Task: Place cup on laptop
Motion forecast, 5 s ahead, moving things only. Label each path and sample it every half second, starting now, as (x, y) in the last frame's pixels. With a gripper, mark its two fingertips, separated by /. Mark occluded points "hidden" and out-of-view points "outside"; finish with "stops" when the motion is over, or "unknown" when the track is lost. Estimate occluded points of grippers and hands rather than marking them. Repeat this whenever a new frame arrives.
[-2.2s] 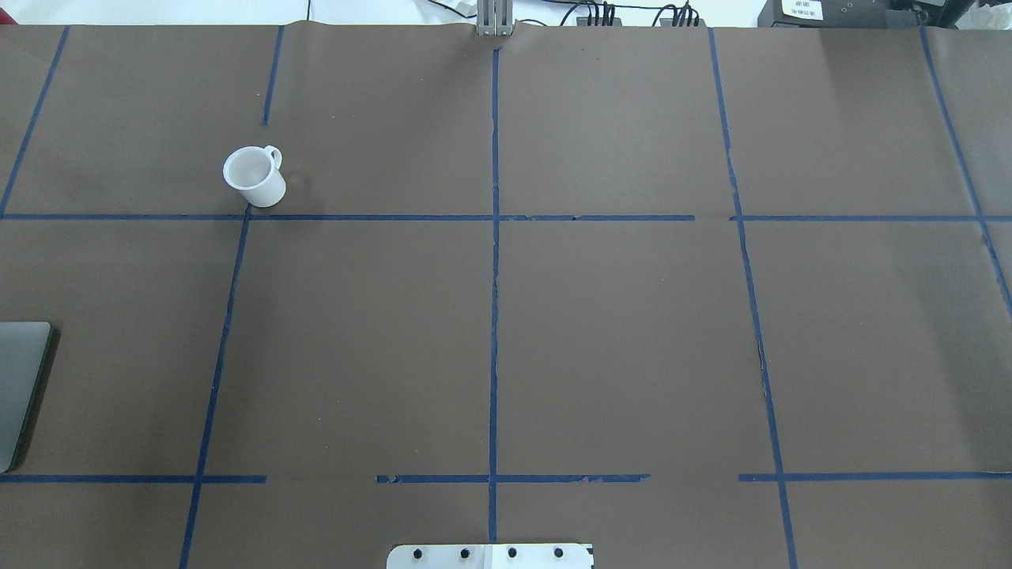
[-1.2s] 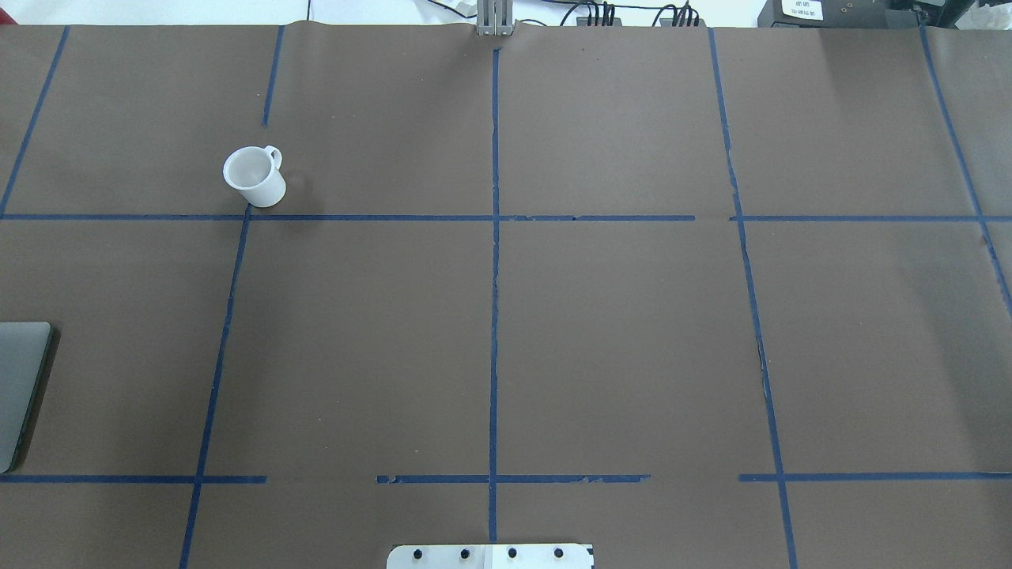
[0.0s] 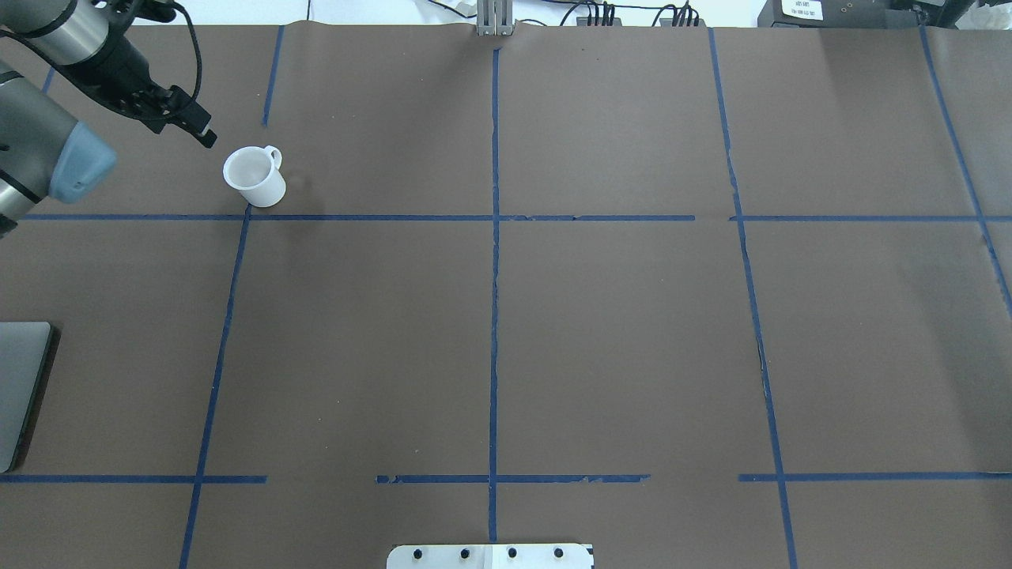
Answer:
white mug: (255, 175) (255, 175) (255, 175) (253, 176) (246, 170) (213, 162) (104, 220) (10, 286) hidden hidden hidden
robot gripper: (209, 145)/(215, 136) (253, 143)/(259, 134) (285, 155)/(292, 147) (283, 165)/(290, 158) (270, 158)/(277, 152) (239, 149)/(245, 143) (134, 204)/(140, 197) (40, 266)/(46, 258) outside outside outside

